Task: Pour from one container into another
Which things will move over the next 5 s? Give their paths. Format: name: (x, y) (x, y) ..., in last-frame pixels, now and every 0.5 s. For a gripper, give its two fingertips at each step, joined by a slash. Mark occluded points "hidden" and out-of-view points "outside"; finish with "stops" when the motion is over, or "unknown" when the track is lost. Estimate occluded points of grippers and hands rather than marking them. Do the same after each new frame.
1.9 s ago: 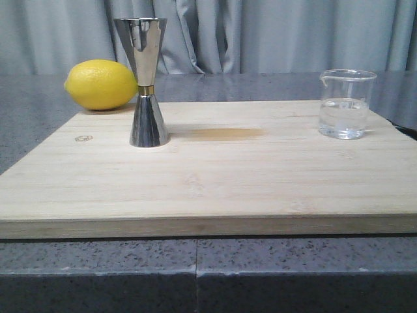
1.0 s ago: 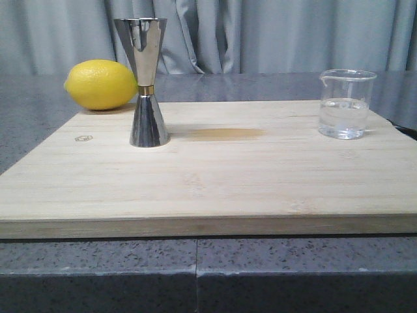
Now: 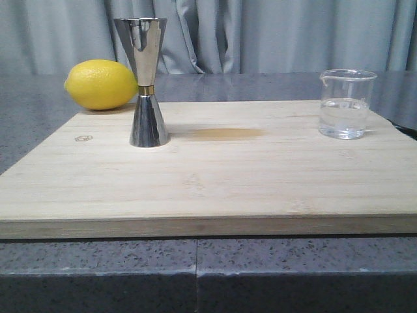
robot's left gripper: outside outside outside outside outside outside outside outside (66, 25)/(100, 28) (118, 81)/(150, 83) (133, 83)/(164, 86)

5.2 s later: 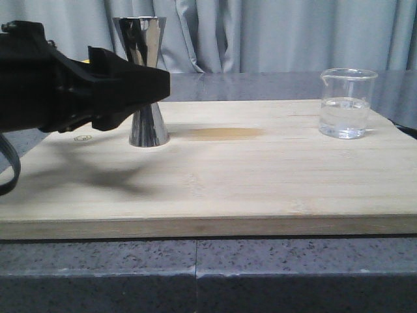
steel double-cone jigger: (145, 82) (145, 82) (145, 82) (145, 82) (145, 82) (146, 82) (147, 82) (136, 65) (120, 38) (120, 32) (118, 25)
robot's left gripper: (135, 76)/(167, 78) (150, 76)/(181, 78) (161, 85)/(191, 88) (163, 74)/(191, 76) (167, 87)/(184, 88) (170, 88)/(180, 89) (174, 89)/(183, 90) (150, 55)/(156, 54) (147, 54)/(149, 53) (140, 32)/(142, 30) (141, 29)/(143, 28)
robot's right gripper: outside outside outside outside outside outside outside outside outside outside (414, 62)/outside

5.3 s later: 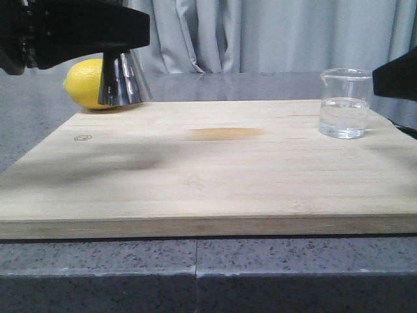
steel double-cone jigger: (117, 21) (117, 25) (117, 27) (117, 28) (117, 30) stops
small clear glass beaker: (346, 104) (346, 104) (344, 103) (341, 103) (342, 103) (345, 102) (346, 100) (347, 94) (335, 17) hidden hidden
robot's left gripper: (142, 27)/(144, 26) (143, 31)/(144, 30) (143, 34)/(144, 33) (143, 35)/(144, 34) (143, 37)/(144, 36) (143, 39)/(144, 38) stops
robot's right gripper: (379, 70)/outside (326, 97)/(365, 90) (323, 92)/(361, 85) (310, 106)/(347, 99) (317, 98)/(349, 92) (319, 98)/(351, 92) (320, 94)/(351, 89) (321, 87)/(352, 82) outside outside outside

